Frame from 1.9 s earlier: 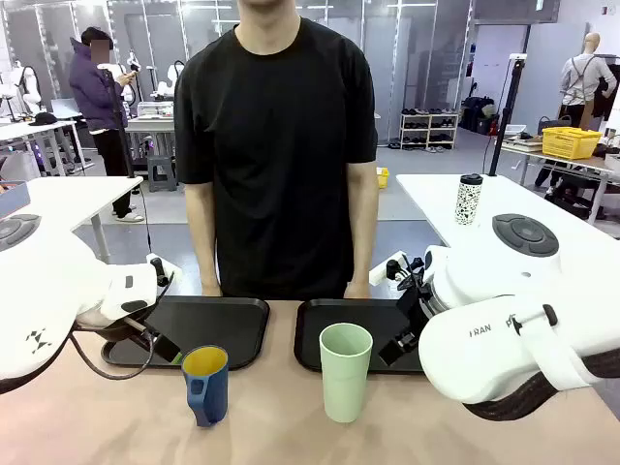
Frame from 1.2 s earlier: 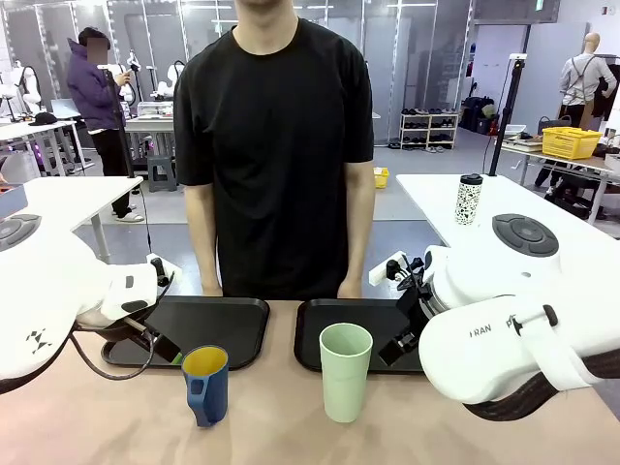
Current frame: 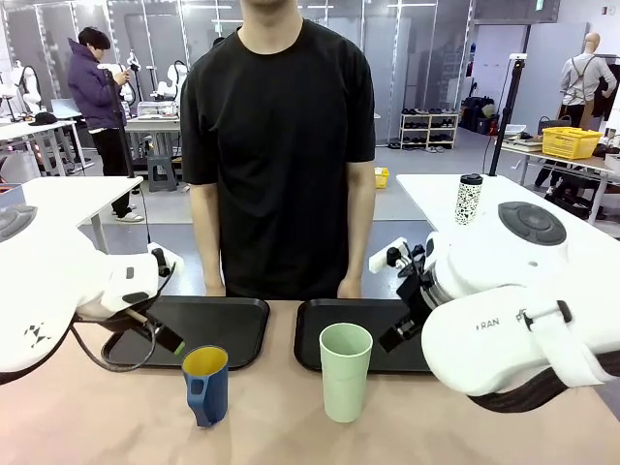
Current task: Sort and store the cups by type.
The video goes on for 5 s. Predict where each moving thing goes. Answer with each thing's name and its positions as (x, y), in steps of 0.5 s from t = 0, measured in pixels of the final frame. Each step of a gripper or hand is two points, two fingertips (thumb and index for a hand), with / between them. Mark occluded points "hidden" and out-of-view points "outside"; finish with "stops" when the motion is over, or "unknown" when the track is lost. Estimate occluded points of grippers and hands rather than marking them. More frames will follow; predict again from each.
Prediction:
hand on the left: (224, 308)/(217, 321) (225, 308)/(218, 321) (225, 308)/(218, 321) (224, 307)/(217, 319) (223, 306)/(216, 319) (223, 305)/(215, 318) (223, 305)/(215, 318) (211, 303)/(203, 316) (205, 304)/(198, 317) (215, 307)/(207, 319) (222, 307)/(215, 320)
hand on the right: (338, 305)/(346, 319) (338, 304)/(347, 318) (338, 304)/(346, 318) (336, 304)/(345, 318) (335, 303)/(344, 317) (332, 283)/(340, 295) (319, 186)/(325, 189) (310, 247)/(334, 278) (299, 243)/(322, 275) (303, 250)/(324, 284) (309, 255)/(329, 290)
robot's left gripper: (180, 346)/(148, 324) (198, 300)/(161, 279) (196, 298)/(160, 276) (195, 300)/(158, 280) (168, 301)/(133, 289) (161, 296)/(125, 291) stops
robot's right gripper: (418, 319)/(384, 343) (431, 267)/(389, 291) (431, 266)/(388, 292) (432, 268)/(390, 293) (455, 280)/(415, 293) (454, 295)/(416, 303) (455, 293)/(418, 300) (454, 294)/(416, 300) (454, 294)/(416, 300) (450, 295)/(417, 309) (438, 290)/(434, 323)

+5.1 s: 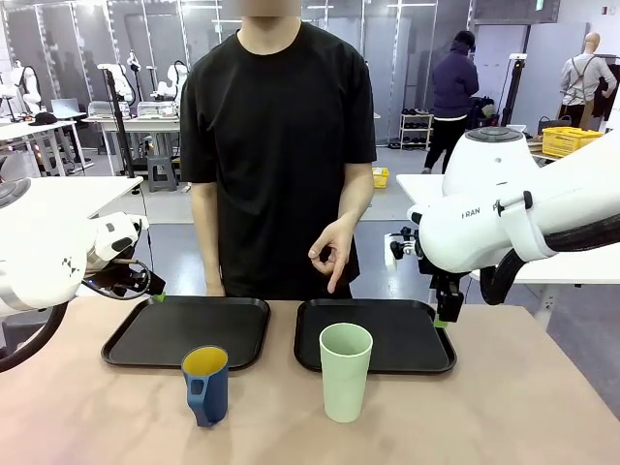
robot's right gripper: (436, 291)/(438, 325) (435, 298)/(444, 332) (434, 308)/(443, 343) (425, 346)/(436, 383) (417, 337)/(429, 375) (408, 338)/(420, 373) (397, 339)/(409, 373) (396, 343)/(409, 376) (373, 342)/(389, 375) (359, 338)/(375, 371) (353, 350)/(371, 383)

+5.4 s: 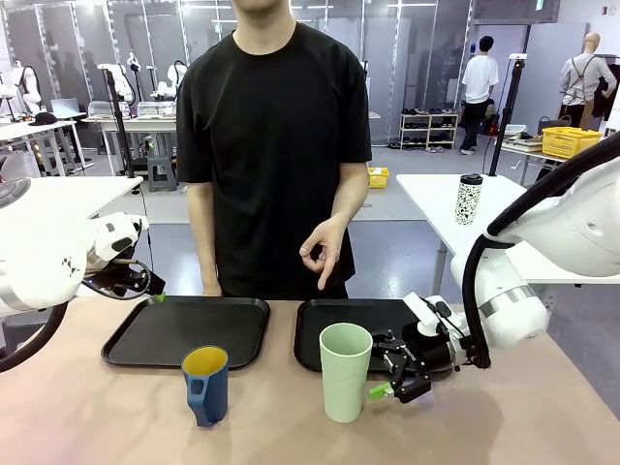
light green tumbler: (345, 372) (345, 372) (345, 372) (345, 372) (344, 372) (342, 362) (337, 343) (331, 324) stops
hand on the left: (221, 306)/(213, 319) (221, 306)/(213, 319) (221, 306)/(213, 319) (221, 306)/(213, 319) (221, 306)/(213, 319) (221, 307)/(214, 319) (222, 307)/(214, 320) (223, 308)/(215, 321) (223, 306)/(215, 319) (223, 263)/(206, 290) (222, 248)/(205, 282)
hand on the right: (301, 253)/(321, 289) (301, 253)/(321, 289) (302, 253)/(321, 290) (302, 253)/(321, 289) (301, 252)/(321, 288) (311, 262)/(327, 294) (328, 280)/(339, 302) (344, 297)/(350, 311) (344, 297)/(351, 311) (338, 293)/(344, 307) (325, 288)/(332, 302)
robot's right gripper: (346, 360)/(366, 394) (338, 357)/(359, 391) (330, 361)/(353, 394) (324, 365)/(348, 398) (321, 368)/(343, 399) (321, 378)/(333, 394) (311, 337)/(326, 366) (313, 318)/(321, 346) stops

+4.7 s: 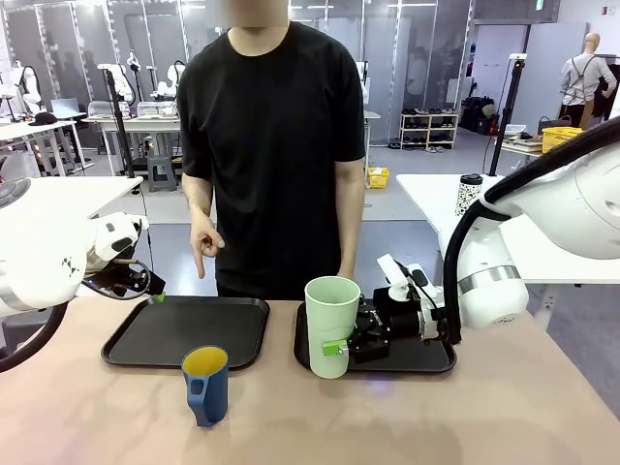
light green tumbler: (331, 325) (329, 324) (309, 315) (264, 296) (219, 288) (217, 294) (214, 300) stops
hand on the left: (223, 245)/(202, 278) (222, 249)/(206, 283) (228, 251)/(211, 285) (239, 252)/(221, 286) (248, 251)/(230, 284) (248, 251)/(228, 284) (247, 252)/(226, 285) (247, 252)/(226, 285) (242, 259)/(223, 288) (229, 278)/(218, 298) (222, 290)/(214, 303)
hand on the right: (336, 291)/(342, 305) (323, 287)/(331, 301) (325, 286)/(332, 299) (334, 288)/(341, 302) (342, 289)/(348, 303) stops
robot's right gripper: (311, 320)/(321, 348) (311, 320)/(321, 348) (292, 308)/(299, 336) (249, 292)/(251, 314) (210, 285)/(207, 304) (204, 291)/(198, 310) (207, 296)/(200, 315) (209, 298)/(201, 319) (210, 295)/(201, 317) (218, 297)/(209, 319) (237, 300)/(226, 321)

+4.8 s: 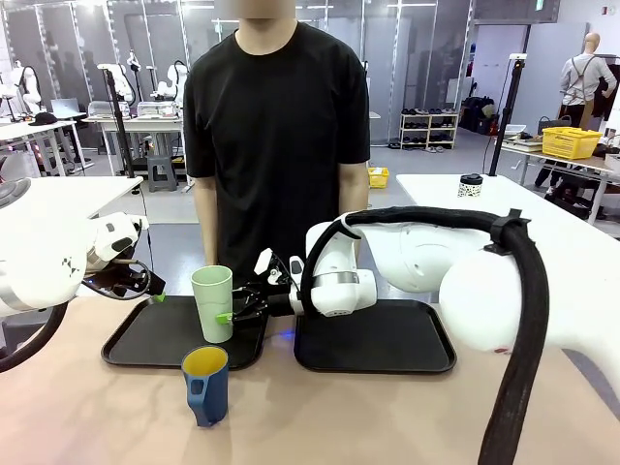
hand on the left: (222, 290)/(214, 303) (222, 290)/(214, 304) (223, 290)/(215, 304) (223, 291)/(215, 304) (223, 291)/(215, 304) (222, 291)/(214, 304) (222, 291)/(215, 304) (224, 291)/(216, 304) (228, 252)/(210, 287) (231, 238)/(207, 284) (232, 258)/(207, 304)
hand on the right: (342, 290)/(348, 304) (341, 290)/(347, 305) (341, 291)/(347, 305) (340, 292)/(347, 305) (339, 292)/(346, 305) (336, 294)/(344, 306) (336, 296)/(343, 307) (336, 296)/(345, 307) (335, 296)/(344, 306) stops
robot's right gripper: (228, 298)/(218, 319) (253, 302)/(241, 323) (268, 306)/(255, 329) (266, 305)/(253, 328) (266, 305)/(252, 327) (300, 301)/(287, 329) (410, 343)/(402, 380) (471, 298)/(465, 330) (482, 309)/(479, 341) stops

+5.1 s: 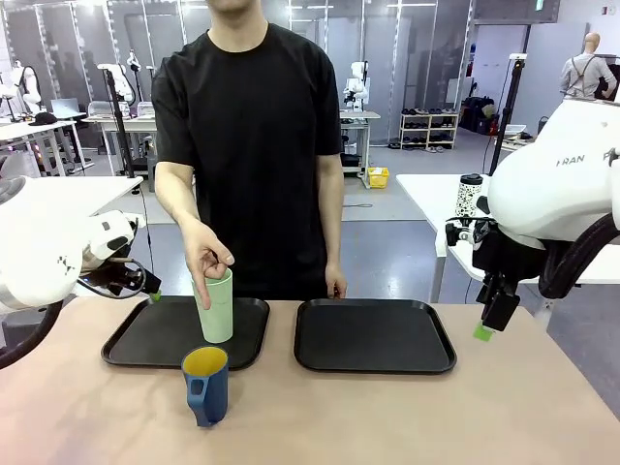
hand on the left: (232, 262)/(207, 308) (236, 263)/(210, 308) (239, 264)/(212, 309) (242, 265)/(215, 309) (243, 268)/(216, 312) (244, 268)/(216, 313) stops
hand on the right: (330, 295)/(340, 299) (336, 296)/(345, 302) (341, 297)/(350, 305) stops
robot's left gripper: (158, 296)/(123, 291) (122, 309)/(100, 286) (85, 344)/(88, 307) (85, 345)/(88, 308) (88, 365)/(99, 326) (86, 381)/(102, 341) (105, 398)/(120, 358) (113, 418)/(130, 377) (112, 426)/(132, 382) (122, 402)/(138, 362) (124, 399)/(139, 361)

